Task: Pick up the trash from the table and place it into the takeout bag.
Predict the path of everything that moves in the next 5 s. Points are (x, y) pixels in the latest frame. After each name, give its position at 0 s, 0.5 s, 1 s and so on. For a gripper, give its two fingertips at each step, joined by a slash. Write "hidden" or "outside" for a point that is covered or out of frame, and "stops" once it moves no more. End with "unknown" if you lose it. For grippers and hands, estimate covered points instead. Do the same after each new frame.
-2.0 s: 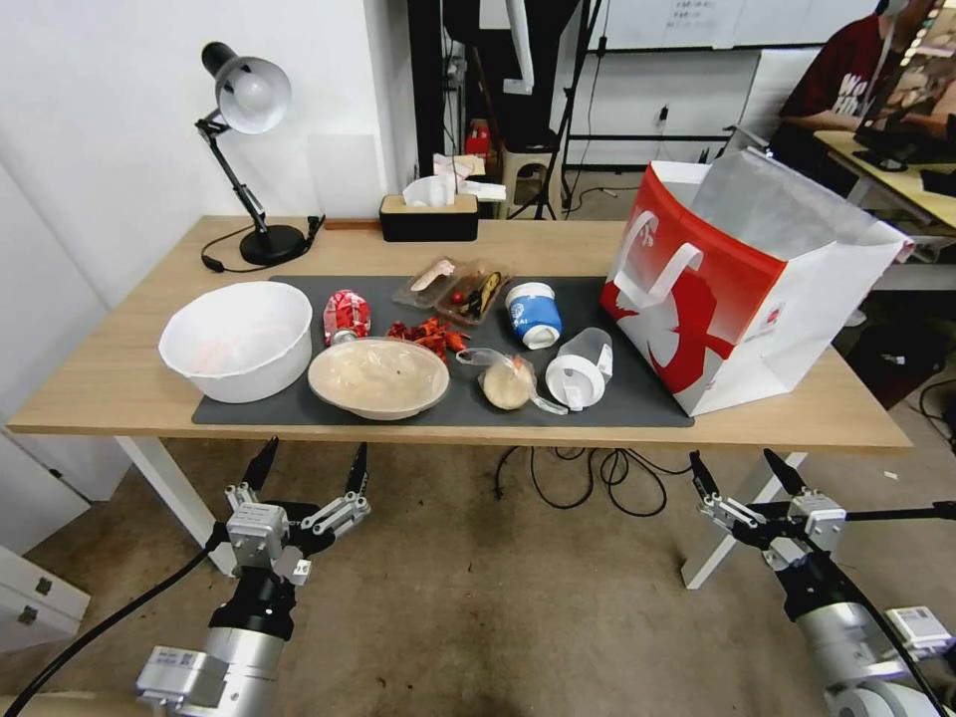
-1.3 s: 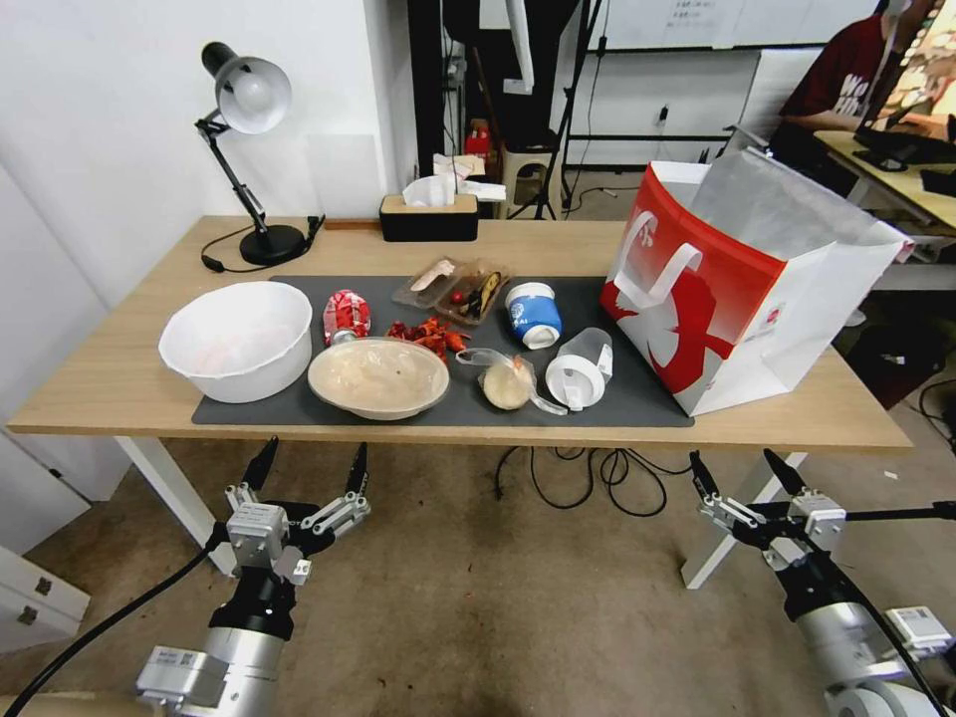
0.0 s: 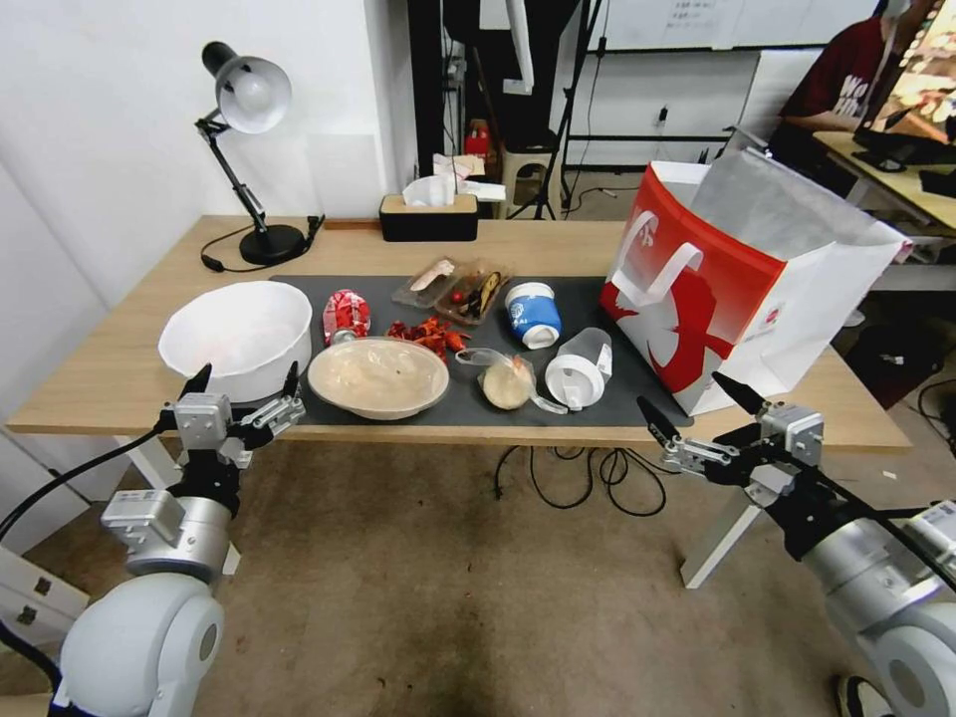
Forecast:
robot's left gripper: (210, 364)/(294, 362) (220, 371)/(302, 368) (222, 376)/(302, 372) (218, 376)/(299, 371) (218, 379)/(300, 375) (227, 382)/(308, 379) stops
robot's right gripper: (718, 372)/(645, 397) (705, 378)/(636, 401) (658, 381)/(602, 421) (643, 346)/(592, 345) (674, 349)/(627, 317) (665, 369)/(624, 333) (629, 375)/(594, 336) (618, 384)/(584, 344) (607, 381)/(574, 341) (602, 383)/(569, 343) (593, 379)/(568, 349)

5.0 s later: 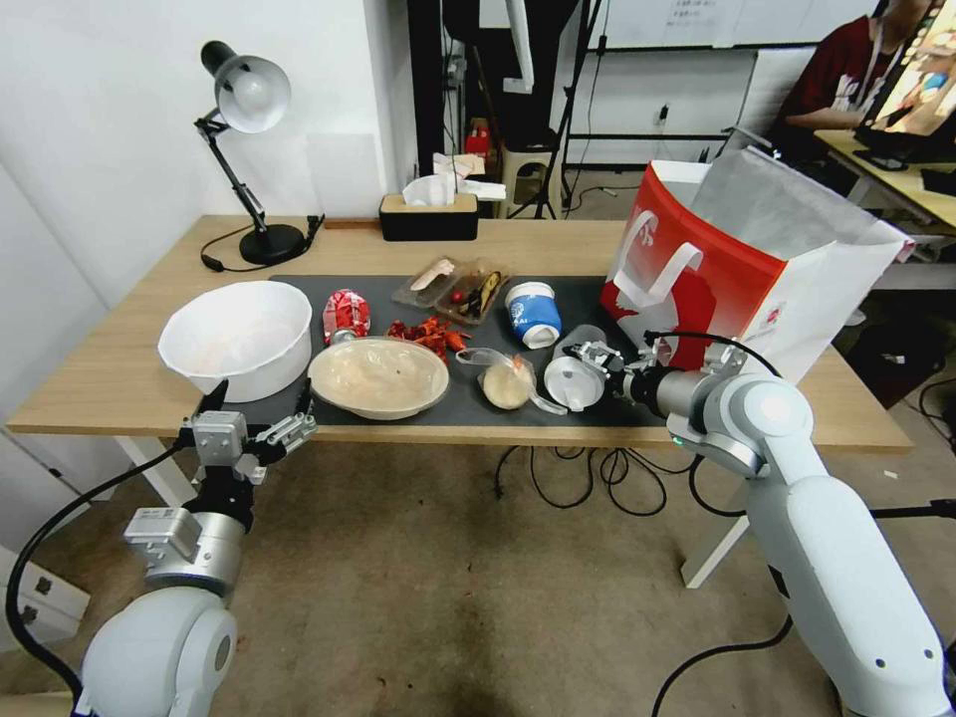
clear plastic cup with white lid: (578, 367) (569, 370) (567, 370) (569, 370) (564, 374) (608, 312) (686, 207) (763, 102) (780, 131) (786, 155) hidden
robot's right gripper: (593, 379)/(568, 349) (580, 370)/(571, 359) (574, 364)/(574, 364) (578, 356)/(578, 355) (577, 360)/(577, 360) (561, 343)/(561, 343) (642, 200)/(642, 200) (781, 90)/(781, 90) (849, 100)/(849, 99) (808, 148)/(794, 137) (824, 149)/(784, 118)

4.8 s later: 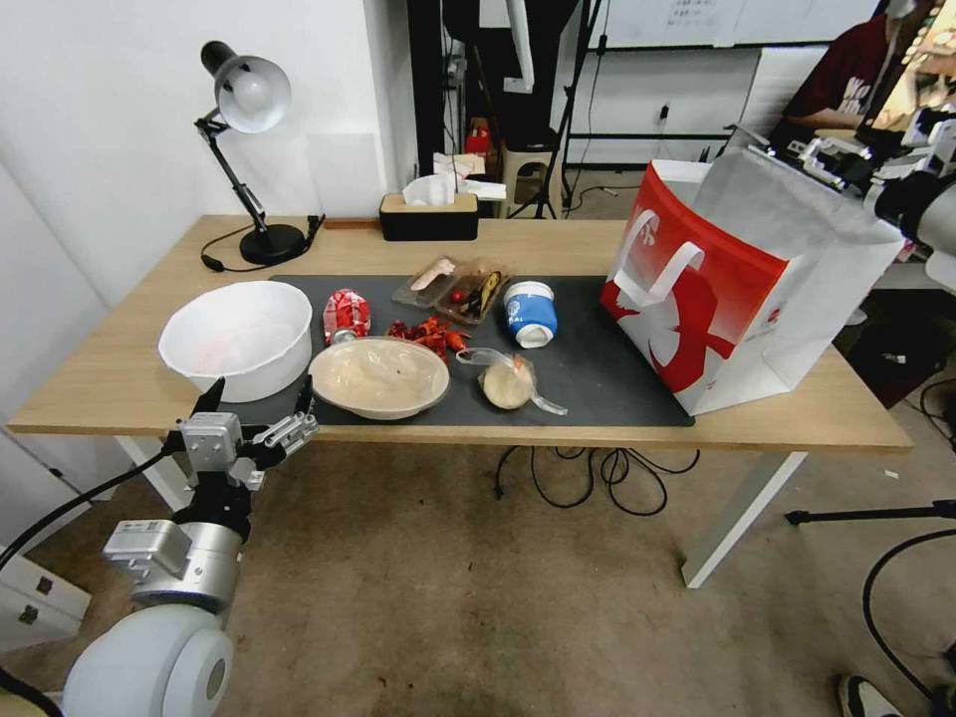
robot's right gripper: (818, 157)/(789, 133) (826, 95)/(771, 68) (814, 181)/(743, 176) (778, 357)/(708, 344) (747, 390)/(678, 377) (709, 380)/(642, 372) (672, 320)/(610, 325) (622, 319)/(569, 328) (562, 331)/(511, 349) (532, 350)/(483, 372) (515, 372)/(484, 386)

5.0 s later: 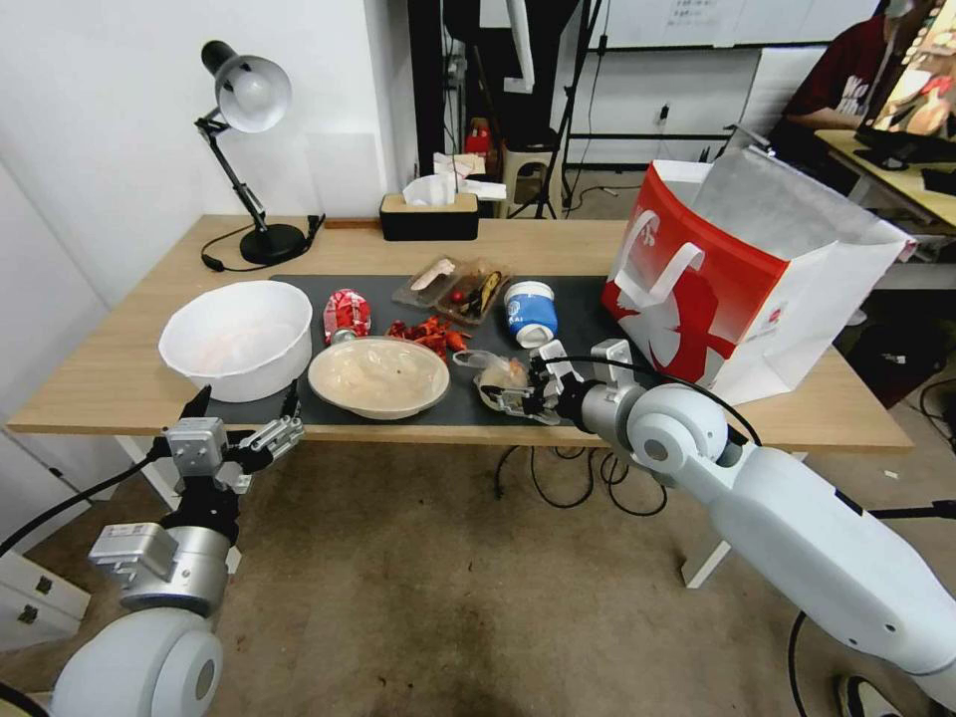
bun in clear plastic wrap: (502, 384) (502, 384) (516, 327) (588, 217) (697, 137) (741, 189) hidden hidden hidden hidden hidden
robot's left gripper: (210, 386)/(294, 380) (213, 387)/(297, 381) (213, 387)/(297, 381) (218, 385)/(302, 380) (222, 388)/(306, 383) (225, 389)/(309, 384) stops
robot's right gripper: (515, 372)/(484, 386) (502, 383)/(496, 385) (506, 369)/(503, 371) (591, 170)/(587, 171) (767, 129)/(764, 129) (800, 197)/(775, 194) (817, 188)/(752, 183) (827, 87)/(754, 84) (715, 204)/(649, 213) (704, 352)/(638, 354) (694, 402)/(629, 399)

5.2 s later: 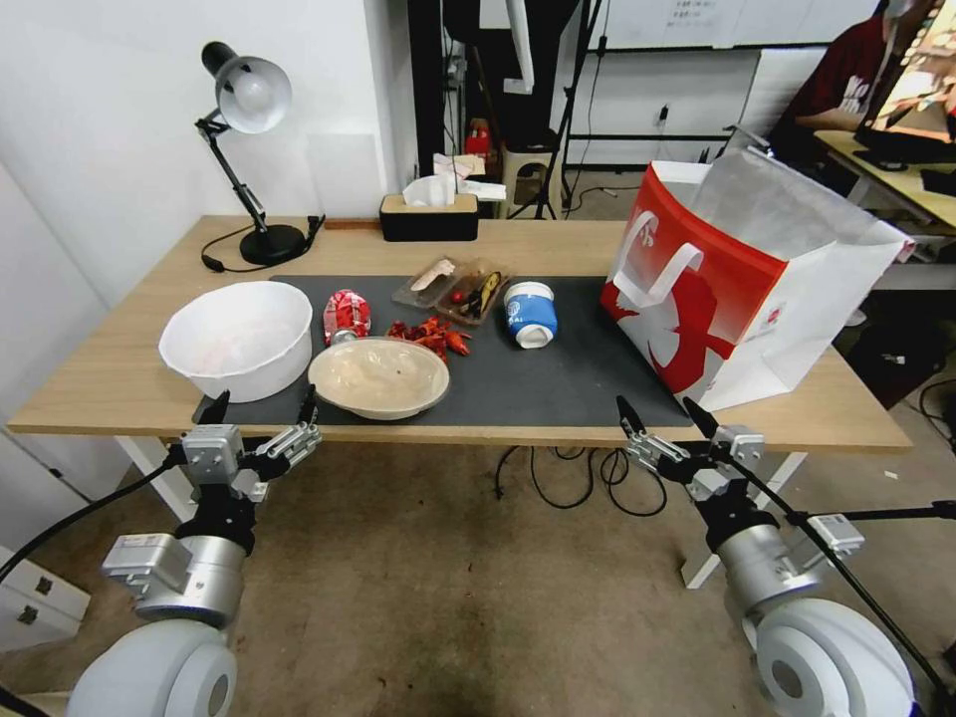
blue paper cup: (530, 314) (530, 314) (530, 314) (529, 313) (527, 313) (525, 312) (523, 312) (520, 314) (519, 313) (515, 312) (587, 256)
robot's right gripper: (688, 398)/(623, 396) (643, 336)/(581, 350) (634, 265)/(579, 273) (588, 262)/(533, 263) (555, 280)/(501, 282) (545, 294)/(492, 300) (539, 302)/(488, 308) (525, 307)/(496, 310) (523, 311)/(497, 314) (520, 306)/(495, 309) (513, 275)/(488, 280)

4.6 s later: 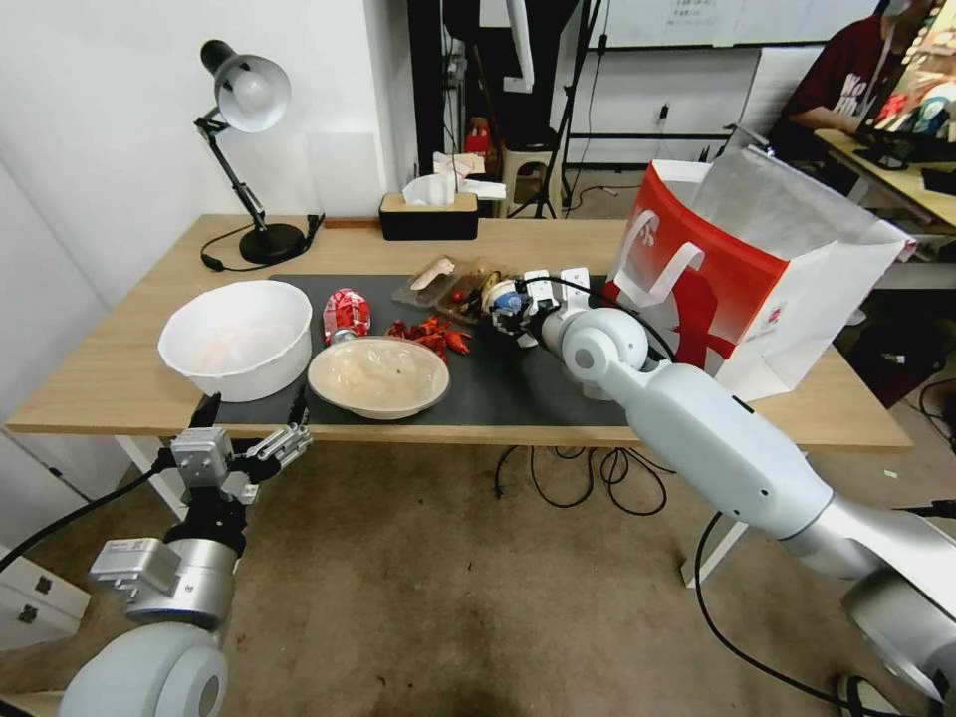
blue paper cup: (514, 312) (605, 241) (696, 171) (787, 100) (742, 159) (724, 198) (736, 203) hidden hidden hidden hidden
robot's left gripper: (220, 394)/(303, 387) (222, 393)/(305, 386) (231, 393)/(314, 388) (243, 396)/(326, 392) (242, 398)/(325, 395) (242, 398)/(325, 394) (244, 397)/(328, 393) stops
robot's right gripper: (518, 303)/(493, 306) (511, 260)/(485, 266) (600, 80)/(572, 82) (805, 85)/(777, 83) (808, 144)/(759, 139) (809, 158)/(737, 153) (844, 170)/(779, 147) (839, 221)/(815, 166) (843, 113)/(818, 60) (783, 177)/(714, 176) (737, 337)/(667, 337)

